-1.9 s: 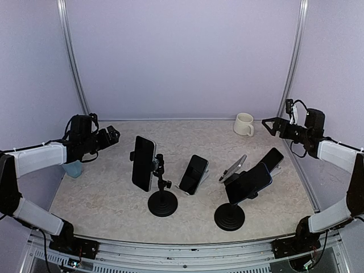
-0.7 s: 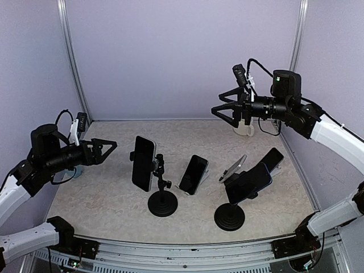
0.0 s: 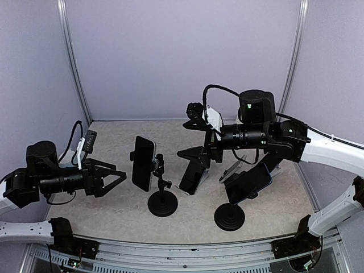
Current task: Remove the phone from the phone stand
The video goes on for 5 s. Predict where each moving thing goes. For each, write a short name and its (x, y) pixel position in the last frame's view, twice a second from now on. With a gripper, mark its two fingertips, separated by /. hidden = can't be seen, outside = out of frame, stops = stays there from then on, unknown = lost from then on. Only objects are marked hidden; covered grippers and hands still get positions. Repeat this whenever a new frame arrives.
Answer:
robot's left gripper: (116, 168)/(126, 176) (131, 182)/(151, 197) (130, 170)/(150, 181) (135, 170)/(155, 182) (138, 166)/(158, 177) (138, 164)/(155, 173) (136, 169)/(156, 180) (139, 171)/(154, 179) stops
robot's right gripper: (178, 153)/(185, 126) (175, 166)/(180, 140) (173, 167)/(179, 142) (173, 169)/(177, 145) (171, 172)/(175, 149) (163, 176)/(165, 157) (161, 176)/(164, 157) (156, 177)/(160, 160) (154, 175)/(158, 159) (154, 173)/(157, 157) (154, 169)/(157, 156)

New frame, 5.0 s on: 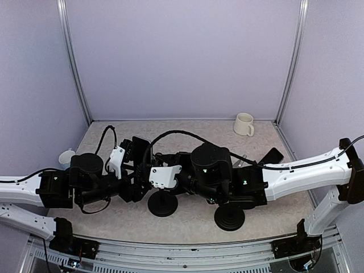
black phone in a clear case: (142, 163) (143, 163) (143, 163) (144, 163) (145, 159) (137, 146) (123, 128) (113, 129) (113, 153) (108, 169) (109, 171)
robot's left gripper: (140, 171)/(156, 180) (140, 170)/(156, 179) (139, 171)/(154, 179) (140, 172)/(151, 181) (145, 170)/(156, 181) (143, 160)/(153, 172) (112, 125)/(127, 125) (108, 144)/(123, 140) (102, 170)/(117, 166) (101, 179)/(115, 175) (99, 179)/(118, 175)

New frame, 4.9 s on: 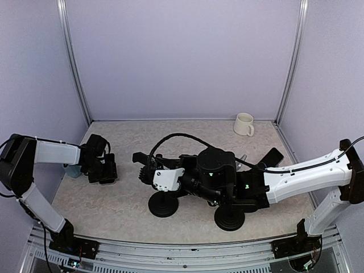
black pole stand with round base: (160, 187) (160, 187) (160, 187) (160, 187) (160, 187) (160, 187) (160, 187) (161, 182) (149, 162) (137, 141) (121, 126)
robot's left gripper: (100, 179)/(117, 176) (105, 162)/(125, 158) (107, 152)/(122, 154) (122, 157)/(142, 176) (124, 148)/(142, 178) (145, 150)/(153, 179) (152, 154)/(154, 168) (146, 149)/(148, 159) (135, 132)/(137, 141) (130, 111)/(132, 119) (112, 93)/(115, 100)
robot's right gripper: (154, 169)/(156, 161) (154, 169)/(156, 161) (154, 182)/(158, 159) (163, 181)/(171, 147) (185, 171)/(195, 135) (194, 169)/(203, 135) (197, 170)/(207, 136) (200, 169)/(210, 135) (201, 169)/(211, 135) stops

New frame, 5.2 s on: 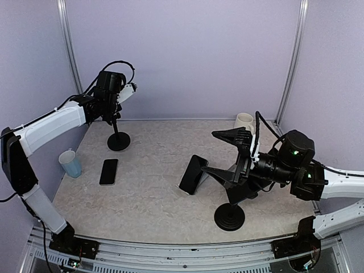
black pole stand with round base: (115, 121) (106, 121) (111, 124) (113, 127) stops
robot's left gripper: (106, 94)/(109, 100) (99, 95)/(102, 101) (104, 98)/(106, 104) (101, 93)/(109, 107) (104, 98)/(116, 118) (100, 95)/(123, 109) (115, 106)/(143, 114) (158, 136)/(183, 147) (184, 158)/(205, 169) (185, 169)/(204, 178) (187, 171)/(205, 178)
robot's right gripper: (202, 167)/(213, 134) (200, 166)/(210, 133) (196, 167)/(206, 135) (195, 166)/(206, 134) (195, 165)/(205, 133) (195, 162)/(206, 130) (203, 141)/(216, 117) (235, 114)/(249, 101) (246, 118)/(259, 109) (247, 122)/(260, 114) (247, 122)/(260, 114)

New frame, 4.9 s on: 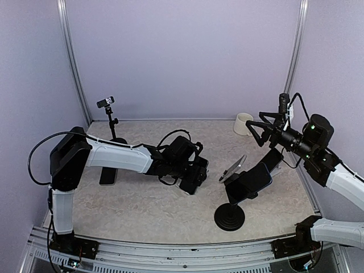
black phone: (193, 175) (192, 175) (190, 162) (162, 173) (150, 174) (146, 173) (144, 173) stops
robot's left gripper: (187, 170)/(206, 178) (188, 171)/(204, 177) (185, 159)/(202, 164) (155, 169)/(172, 171) (141, 172)/(158, 172) (139, 171)/(155, 171) (136, 171)/(152, 172) (134, 170)/(153, 172) (142, 156)/(164, 159) (163, 156)/(185, 164) (183, 167)/(203, 176)
robot's right gripper: (247, 122)/(260, 114) (248, 122)/(260, 114) (248, 122)/(261, 115) (247, 125)/(259, 117) (246, 126)/(258, 119) (245, 127)/(257, 119) (245, 127)/(256, 120) stops

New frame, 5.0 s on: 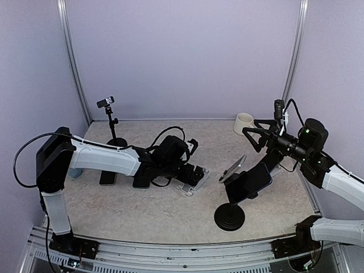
white folding phone stand: (193, 181) (193, 181) (187, 173) (169, 155) (153, 146) (148, 144) (149, 143) (150, 143) (150, 144) (151, 144) hidden
robot's left gripper: (183, 167)/(203, 176) (187, 176)/(203, 184) (183, 173)/(197, 179) (160, 146)/(174, 149) (145, 141)/(159, 142) (140, 140)/(153, 141) (143, 141)/(156, 142) (144, 142)/(156, 142) (142, 141)/(160, 142) (154, 125)/(174, 128) (175, 131)/(194, 143)

